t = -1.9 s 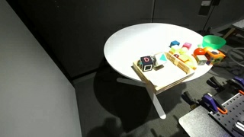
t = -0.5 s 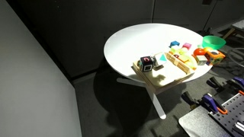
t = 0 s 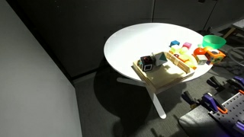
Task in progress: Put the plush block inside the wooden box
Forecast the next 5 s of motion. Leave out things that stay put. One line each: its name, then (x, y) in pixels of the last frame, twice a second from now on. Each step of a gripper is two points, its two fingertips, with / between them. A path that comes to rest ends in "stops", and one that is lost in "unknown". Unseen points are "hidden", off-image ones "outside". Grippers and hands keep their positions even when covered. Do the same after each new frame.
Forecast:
gripper: (216, 1)/(203, 3) (211, 9)/(198, 12) (211, 18)/(199, 21) (213, 26)/(201, 29) (215, 28)/(203, 31) (218, 31)/(206, 34) (231, 37)/(216, 40) (233, 43)/(217, 45) (225, 48)/(211, 50) (221, 51)/(208, 53) (221, 54)/(209, 56)

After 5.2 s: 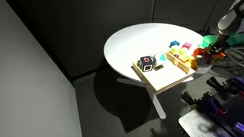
orange plush block: (215, 57) (214, 55) (210, 50) (201, 51) (194, 54) (191, 55) (189, 55) (184, 57) (177, 60) (172, 66) (170, 71)
gripper: (219, 54)/(209, 56) (217, 52)/(211, 54) (214, 45)/(209, 47) (205, 47)/(201, 49) (196, 50)/(193, 53) (194, 50)/(191, 53) (194, 50)/(191, 53) (188, 52)/(185, 55) (179, 56)/(176, 60) (175, 61)/(173, 65) (174, 65)/(171, 70)

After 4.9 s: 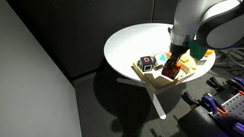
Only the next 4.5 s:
orange plush block: (171, 70) (166, 75) (163, 77) (160, 78) stops
gripper: (174, 65)/(171, 69) (169, 69)/(166, 73) (166, 69)/(160, 75) (167, 65)/(158, 74) (168, 58)/(158, 66) (178, 51)/(167, 59) (191, 45)/(180, 52) (202, 37)/(190, 44) (205, 27)/(193, 34) (207, 25)/(194, 31)

